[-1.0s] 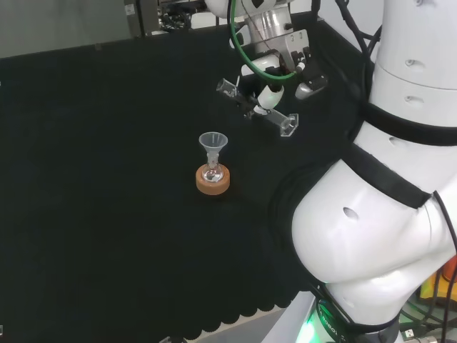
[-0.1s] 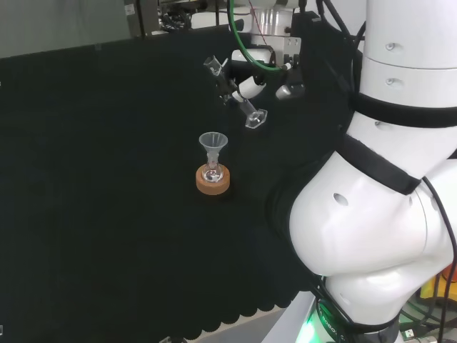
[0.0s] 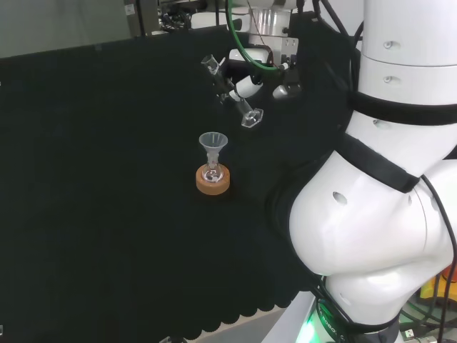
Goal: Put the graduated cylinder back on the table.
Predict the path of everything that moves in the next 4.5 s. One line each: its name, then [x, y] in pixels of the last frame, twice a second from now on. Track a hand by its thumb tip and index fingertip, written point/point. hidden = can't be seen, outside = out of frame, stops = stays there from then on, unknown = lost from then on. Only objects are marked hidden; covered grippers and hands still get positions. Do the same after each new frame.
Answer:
clear glass graduated cylinder: [231, 90] [217, 88] [204, 89] [199, 93] [198, 93] [200, 94] [201, 97] [206, 97] stops
five-fingered robot hand: [221, 99]/[218, 84] [209, 96]/[205, 82] [196, 96]/[193, 84] [192, 99]/[189, 87] [191, 99]/[188, 87] [193, 101]/[190, 89] [195, 104]/[189, 91] [199, 103]/[189, 84] [204, 92]/[194, 64] [213, 71]/[204, 38]

